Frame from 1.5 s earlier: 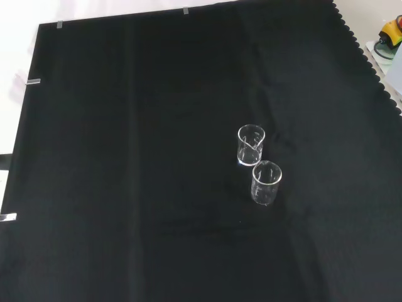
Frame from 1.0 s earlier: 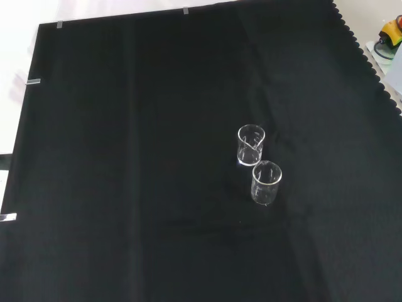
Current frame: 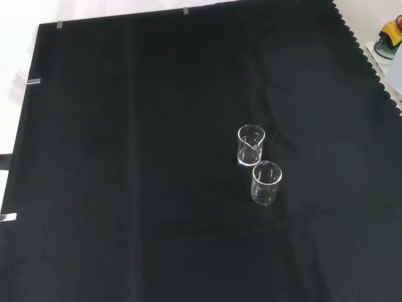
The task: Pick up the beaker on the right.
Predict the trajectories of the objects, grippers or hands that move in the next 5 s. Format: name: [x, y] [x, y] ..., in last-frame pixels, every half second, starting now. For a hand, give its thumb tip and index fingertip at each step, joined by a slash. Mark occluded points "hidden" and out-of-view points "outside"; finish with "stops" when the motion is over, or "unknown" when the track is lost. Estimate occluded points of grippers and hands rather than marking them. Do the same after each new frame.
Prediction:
white five-fingered robot hand: outside outside outside [280, 54]/[237, 38] [272, 64]/[226, 46] [269, 75]/[221, 60] [269, 89]/[221, 79] [269, 97]/[219, 90] [270, 102]/[222, 99] [269, 105]/[221, 105] [266, 106]/[219, 107]

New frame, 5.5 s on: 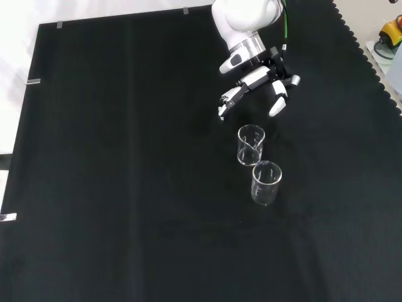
white five-fingered robot hand: [270, 115]/[223, 118] [270, 118]/[223, 120] [269, 123]/[226, 125] [269, 126]/[226, 129] [271, 130]/[227, 133] [269, 131]/[224, 135] [268, 133]/[224, 138] [270, 137]/[226, 144] [271, 137]/[227, 145] stops

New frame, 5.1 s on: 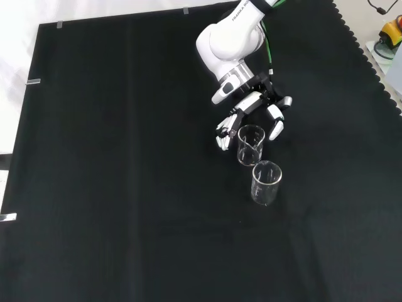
clear glass beaker: [251, 145] [251, 145] [251, 145] [251, 145] [251, 145] [251, 146] [251, 148] [253, 151] [253, 150] [252, 142] [252, 130]
white five-fingered robot hand: [270, 139]/[229, 147] [270, 142]/[230, 150] [270, 145]/[231, 152] [269, 145]/[231, 153] [268, 147]/[232, 154] [268, 149]/[234, 157] [267, 151]/[236, 158] [268, 157]/[241, 163] [268, 159]/[243, 161] [268, 153]/[243, 154] [267, 144]/[241, 145]

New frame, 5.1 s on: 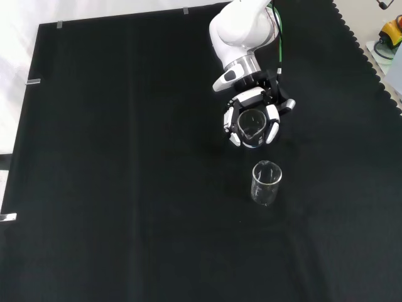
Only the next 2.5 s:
clear glass beaker: [252, 128] [255, 127] [258, 126] stops
white five-fingered robot hand: [267, 142]/[241, 143] [270, 142]/[244, 143] [274, 142]/[247, 142] [275, 141]/[249, 142] stops

